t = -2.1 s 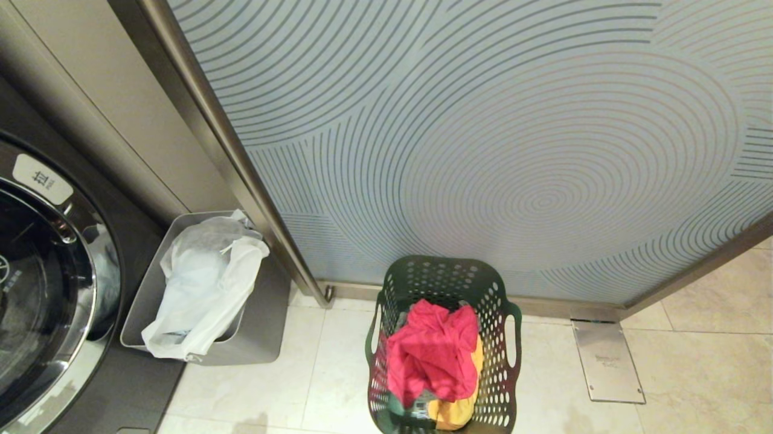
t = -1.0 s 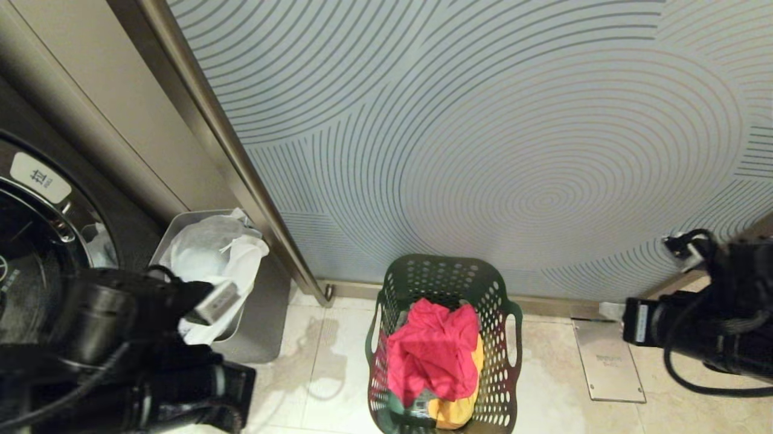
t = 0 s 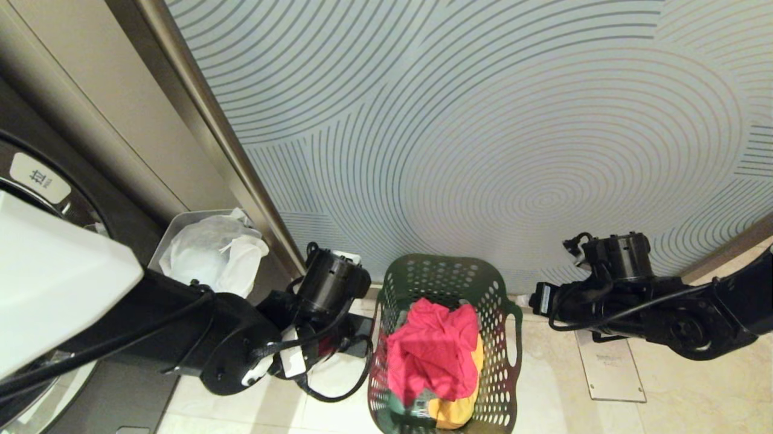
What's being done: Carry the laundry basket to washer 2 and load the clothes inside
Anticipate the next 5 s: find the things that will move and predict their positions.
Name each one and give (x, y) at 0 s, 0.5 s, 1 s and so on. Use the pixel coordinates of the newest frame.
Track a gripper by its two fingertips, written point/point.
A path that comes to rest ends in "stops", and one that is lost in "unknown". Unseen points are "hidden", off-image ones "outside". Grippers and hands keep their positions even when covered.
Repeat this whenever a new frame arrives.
robot's left gripper: (337, 318)/(361, 325) (311, 300)/(352, 312) (309, 301)/(354, 314) (312, 303)/(356, 316) (318, 305)/(362, 317) (336, 329)/(382, 339) (359, 338)/(404, 345) (377, 345)/(422, 347) (378, 341)/(424, 346) (386, 319)/(432, 324) (379, 309)/(424, 315)
robot's right gripper: (520, 297)/(538, 303) (496, 287)/(527, 304) (493, 310)/(533, 331) (497, 329)/(540, 346) (490, 322)/(532, 337) (484, 314)/(524, 329) (476, 310)/(514, 326) (467, 308)/(503, 325) (463, 311)/(499, 327) (458, 309)/(493, 324) (456, 306)/(491, 320)

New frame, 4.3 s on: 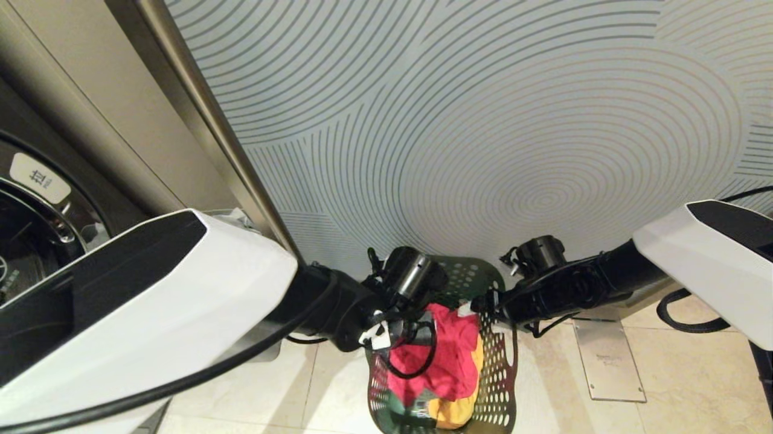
robot's left gripper: (384, 324)/(431, 329) (381, 313)/(425, 320) (371, 299)/(416, 306) (366, 307)/(407, 314) (373, 326)/(412, 333) (378, 335)/(417, 341) (385, 337)/(412, 341) (401, 340)/(405, 340) (409, 337)/(414, 337) (402, 343)/(406, 343) (397, 328)/(402, 328)
robot's right gripper: (459, 311)/(494, 326) (456, 306)/(491, 320) (454, 307)/(489, 321) (454, 307)/(489, 321) (451, 304)/(485, 317) (449, 310)/(482, 322) (455, 313)/(475, 321) (464, 316)/(467, 317) (465, 309)/(468, 310) (459, 299)/(462, 301) (462, 292)/(466, 294)

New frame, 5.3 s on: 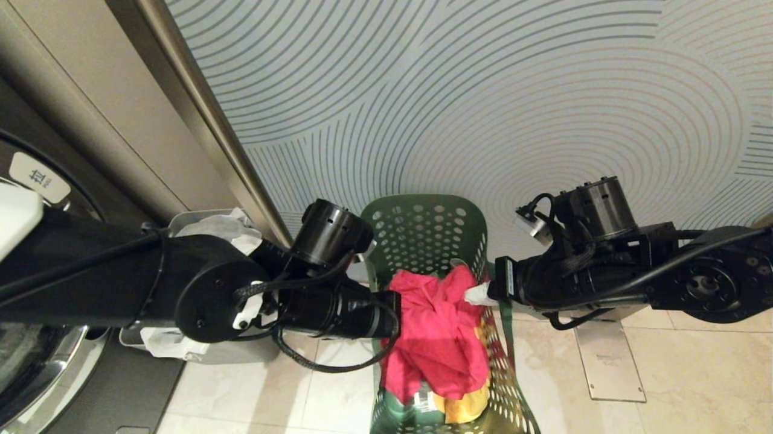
green laundry basket with clothes: (442, 336) (444, 337) (446, 339) (448, 342) (449, 345) (449, 347) (448, 348) (447, 349) (445, 351) (443, 353) (441, 356)
robot's left gripper: (398, 326)/(403, 326) (402, 330)/(407, 330) (403, 334)/(408, 334) (411, 341)/(417, 342) (414, 350)/(420, 350) (414, 350)/(420, 350) (414, 352)/(419, 353) (413, 353)/(419, 354) (412, 354)/(418, 355) (408, 358)/(414, 358) (405, 362)/(411, 363)

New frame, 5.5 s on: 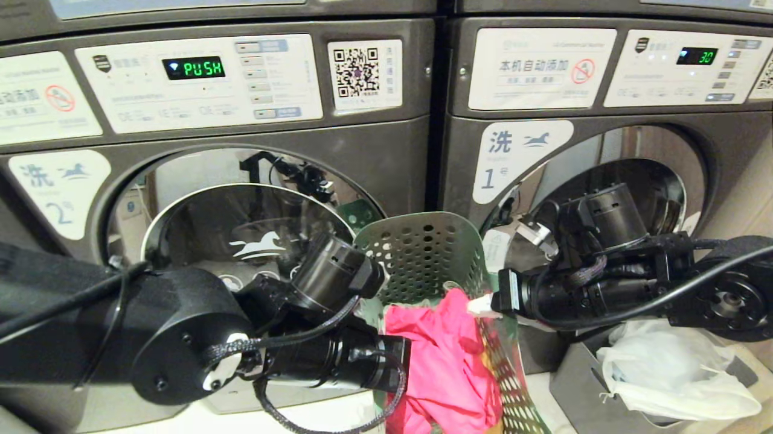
green laundry basket with clothes: (440, 359) (442, 359) (440, 362) (452, 368) (468, 373) (481, 376) (489, 379) (490, 378) (488, 372) (486, 367) (486, 364)
robot's left gripper: (404, 366)/(410, 367) (404, 367)/(410, 368) (403, 368)/(409, 369) (415, 363)/(421, 364) (438, 367)/(444, 368) (459, 372)/(464, 373) (464, 386)/(469, 388) (477, 387)/(482, 388) stops
robot's right gripper: (469, 302)/(472, 303) (466, 304)/(470, 306) (466, 307)/(469, 308) (476, 311)/(480, 312) (503, 322)/(507, 323) (512, 319)/(515, 320) (514, 337)/(518, 338) (517, 343)/(521, 345) (512, 345)/(516, 346) (513, 350)/(517, 351) (515, 344)/(518, 345)

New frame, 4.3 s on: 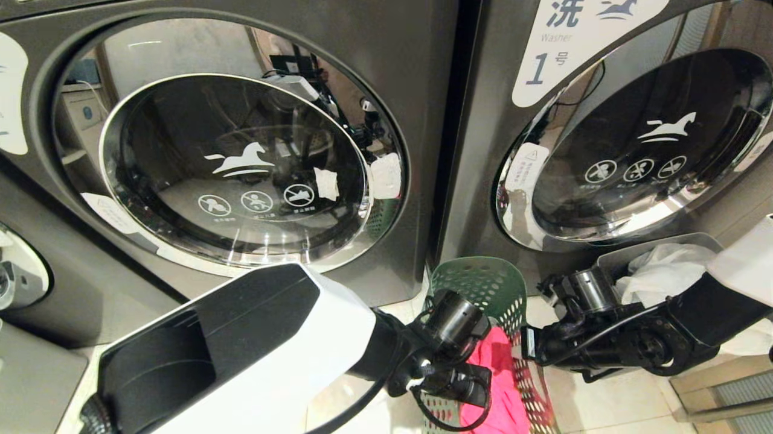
green laundry basket with clothes: (486, 368) (486, 365) (486, 363) (486, 363) (487, 366) (496, 373) (510, 371) (531, 358) (536, 356) stops
robot's left gripper: (477, 392)/(482, 394) (478, 392)/(483, 394) (477, 391)/(482, 393) (470, 395)/(476, 397) (443, 388)/(480, 399) (408, 394)/(459, 408) (409, 385)/(462, 398) (410, 383)/(463, 395) (408, 375)/(462, 387) (408, 374)/(462, 386) (401, 377)/(457, 389)
robot's right gripper: (512, 350)/(516, 351) (515, 347)/(518, 348) (515, 342)/(518, 343) (517, 342)/(520, 343) (519, 342)/(522, 343) (539, 347)/(542, 348) (566, 343)/(569, 343) (575, 325)/(579, 325) (582, 323)/(585, 322) (585, 318)/(589, 318) (576, 330)/(606, 329)

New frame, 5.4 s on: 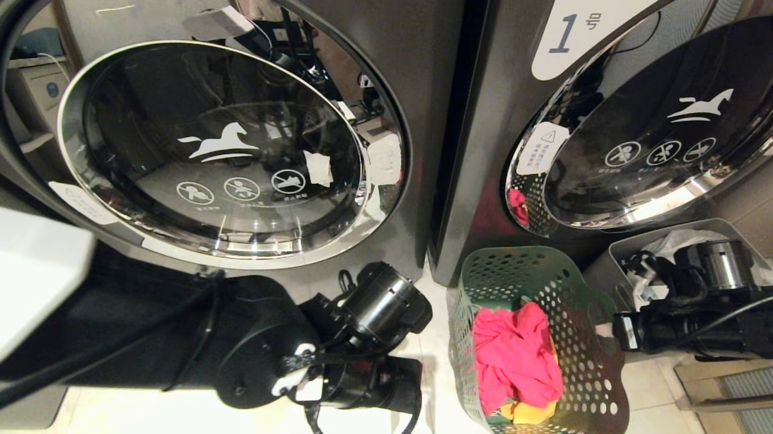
green laundry basket with clothes: (537, 352) (537, 352) (537, 352) (537, 352) (537, 352) (537, 352) (537, 352) (536, 355) (531, 365) (525, 379) (521, 394)
robot's left gripper: (381, 382)/(415, 388) (276, 360)/(278, 360) (93, 409)/(96, 408) outside outside outside stops
robot's right gripper: (604, 327)/(619, 326) (686, 331)/(689, 331) outside outside outside outside outside stops

